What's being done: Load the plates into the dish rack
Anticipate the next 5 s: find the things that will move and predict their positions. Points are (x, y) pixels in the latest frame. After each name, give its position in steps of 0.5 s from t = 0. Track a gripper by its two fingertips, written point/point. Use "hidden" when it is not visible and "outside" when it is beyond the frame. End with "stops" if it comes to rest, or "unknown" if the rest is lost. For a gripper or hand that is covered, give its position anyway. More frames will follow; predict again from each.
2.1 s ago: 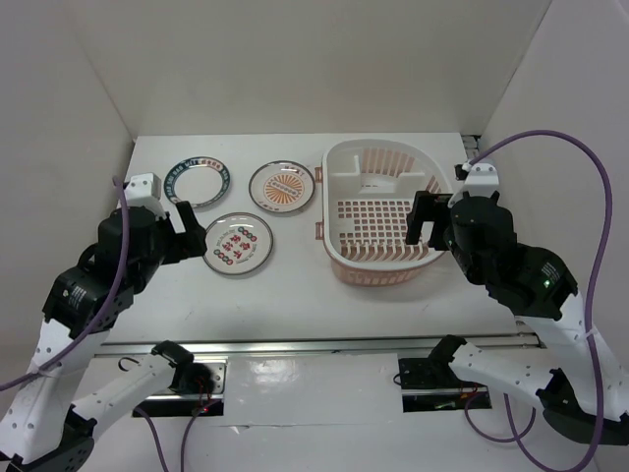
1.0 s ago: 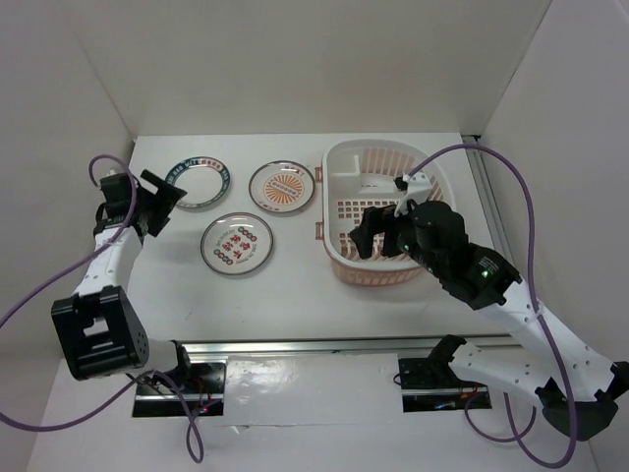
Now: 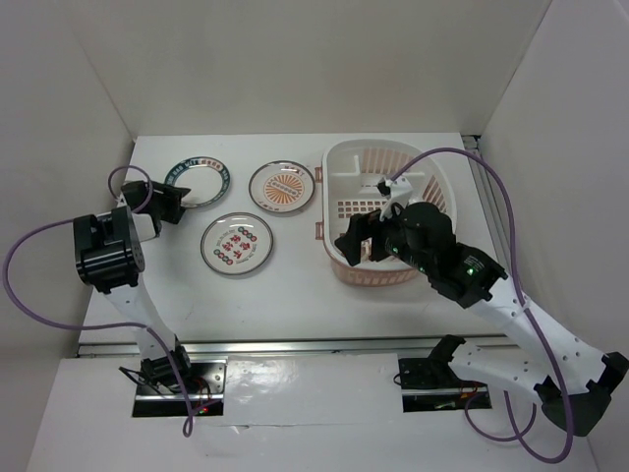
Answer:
white plate with green rim: (198, 183) (198, 168) (192, 154) (224, 166) (262, 183) (294, 169) (357, 173) (385, 202) (373, 218) (368, 223) hidden
robot's left gripper: (184, 207)/(187, 190) (186, 200)/(186, 200) (172, 181)/(172, 181) (203, 193)/(203, 193) (226, 200)/(226, 200) (229, 205)/(235, 202) (200, 225)/(228, 219) (193, 236)/(223, 230) stops
robot's right gripper: (336, 241)/(367, 227) (334, 240)/(365, 228) (333, 243)/(364, 231) (302, 190)/(326, 172) (290, 192)/(308, 178) (299, 178)/(300, 178) (396, 179)/(398, 179) (401, 218)/(402, 218) (394, 230)/(395, 230) (389, 233)/(390, 234) (378, 238)/(385, 238)

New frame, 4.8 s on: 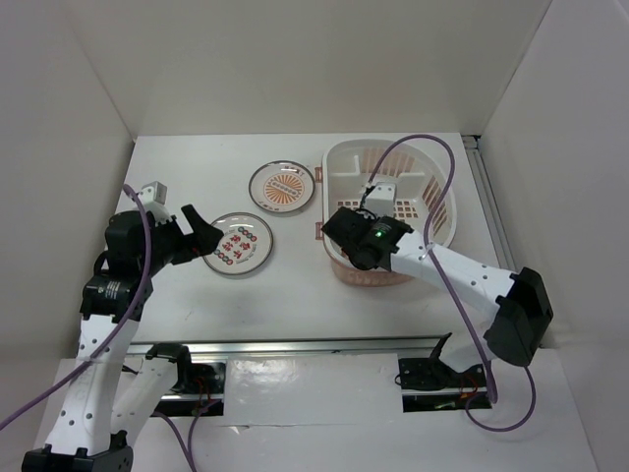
white plate with red characters: (237, 243) (237, 243) (237, 243) (237, 243) (237, 243) (237, 243) (239, 239) (242, 229) (267, 237) (274, 241) (323, 205)
robot's left gripper: (191, 239)/(221, 231) (190, 242)/(221, 233) (193, 253)/(220, 237) (209, 296)/(228, 273) (211, 279)/(221, 263) (210, 271)/(217, 257) (216, 260)/(216, 259) (208, 249)/(209, 248) (230, 241)/(231, 241) (236, 242)/(236, 242) (225, 238)/(239, 234)
robot's right gripper: (384, 237)/(385, 237) (368, 239)/(391, 241) (354, 230)/(393, 233) (318, 235)/(359, 224) (299, 251)/(339, 235) (296, 253)/(335, 237) (295, 257)/(333, 240) (296, 230)/(331, 216) (279, 221)/(307, 204) (288, 216)/(288, 215) (338, 186)/(339, 186)

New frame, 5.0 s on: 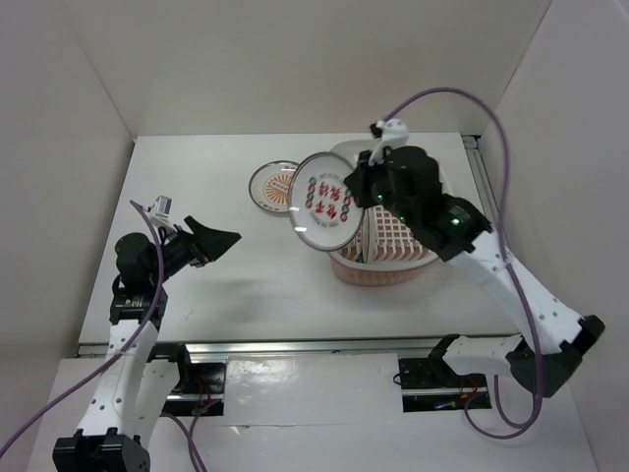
white plate with red characters: (326, 202) (421, 190) (404, 220) (392, 226) (389, 229) (385, 231) stops
robot's left gripper: (225, 238)/(239, 234) (225, 239)/(239, 234) (224, 239)/(239, 234) (224, 239)/(239, 234) (224, 239)/(239, 234) (224, 239)/(239, 234) (224, 239)/(239, 234) (223, 239)/(238, 230) (239, 246)/(251, 227) (257, 213)/(264, 195) (262, 203)/(262, 201)
robot's right gripper: (348, 179)/(349, 178) (447, 177)/(449, 178) (421, 205)/(423, 205) (408, 208)/(410, 208) (405, 212)/(407, 212) (402, 216)/(403, 216) (388, 218)/(418, 214) (396, 183)/(437, 185) (362, 204)/(397, 191) (351, 218)/(382, 201) (346, 219)/(376, 201)

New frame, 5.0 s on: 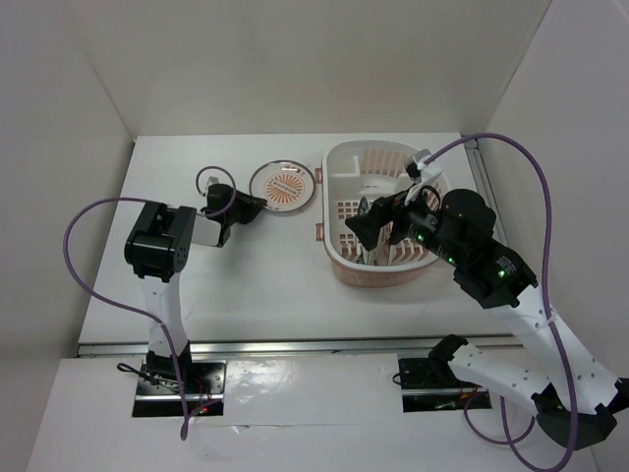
white plate with orange sunburst: (282, 186) (257, 198) (241, 204) (259, 216) (282, 211) (368, 172) (441, 195) (422, 212) (414, 223) (411, 225) (407, 228)
robot's left gripper: (261, 204)/(263, 200) (242, 212)/(242, 211) (213, 224)/(214, 223) (231, 233)/(232, 233) (233, 233)/(243, 233) (224, 241)/(242, 235) (224, 249)/(245, 245) (225, 251)/(246, 249) stops
robot's right gripper: (347, 219)/(377, 201) (344, 224)/(374, 208) (310, 212)/(334, 190) (297, 211)/(312, 194) (304, 202)/(304, 202) (424, 154)/(425, 154) (463, 199)/(464, 199) (443, 210)/(443, 210) (436, 213)/(436, 213) (435, 215)/(436, 215) (432, 218)/(433, 218)

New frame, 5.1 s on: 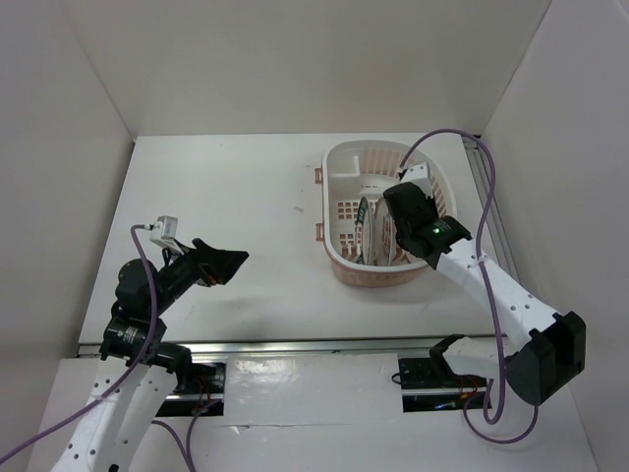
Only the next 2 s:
robot's left gripper: (226, 251)/(246, 251) (226, 251)/(246, 251) (226, 251)/(247, 250) (212, 243)/(238, 238) (158, 253)/(192, 248)
robot's right gripper: (430, 219)/(433, 218) (415, 223)/(445, 217) (413, 215)/(451, 210) (420, 196)/(465, 196) (449, 231)/(494, 232)

